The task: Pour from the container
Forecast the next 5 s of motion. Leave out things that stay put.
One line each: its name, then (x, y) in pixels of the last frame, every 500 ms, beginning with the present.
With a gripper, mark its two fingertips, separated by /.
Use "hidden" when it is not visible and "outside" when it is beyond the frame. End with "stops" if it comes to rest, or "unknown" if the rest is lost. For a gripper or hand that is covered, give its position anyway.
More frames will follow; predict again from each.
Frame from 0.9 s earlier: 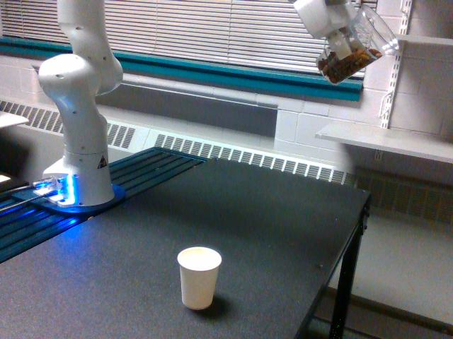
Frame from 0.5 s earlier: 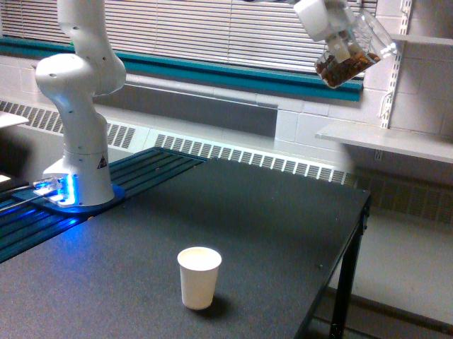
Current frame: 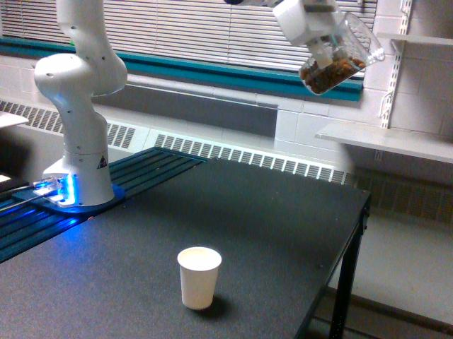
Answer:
clear plastic cup: (340, 54) (304, 72) (267, 90) (226, 120) (195, 148) (180, 169) (175, 182) (173, 191) (172, 199) (171, 207) (171, 212)
brown almonds: (331, 74) (293, 90) (256, 107) (217, 134) (193, 157) (178, 177) (174, 188) (171, 197) (170, 204) (169, 211) (169, 216)
gripper: (333, 65)/(335, 65) (304, 77)/(306, 76) (261, 98)/(264, 97) (219, 127)/(222, 126) (187, 154)/(191, 153) (170, 175)/(173, 174) (164, 186)/(167, 185) (163, 194)/(166, 193) (161, 202)/(165, 201) (161, 207)/(164, 207) (161, 211)/(165, 210)

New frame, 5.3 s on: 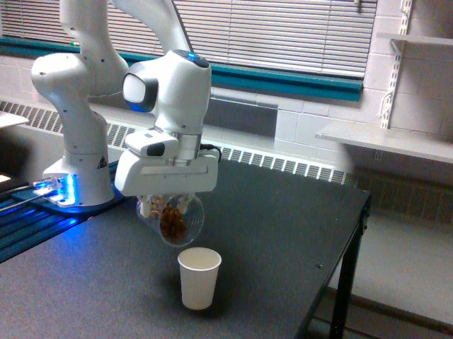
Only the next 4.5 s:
clear plastic cup: (171, 215) (173, 221) (180, 221) stops
brown almonds: (170, 220) (172, 226) (180, 228) stops
gripper: (161, 214)/(164, 214) (162, 220)/(166, 220) (170, 221)/(174, 220) (171, 219)/(174, 219) stops

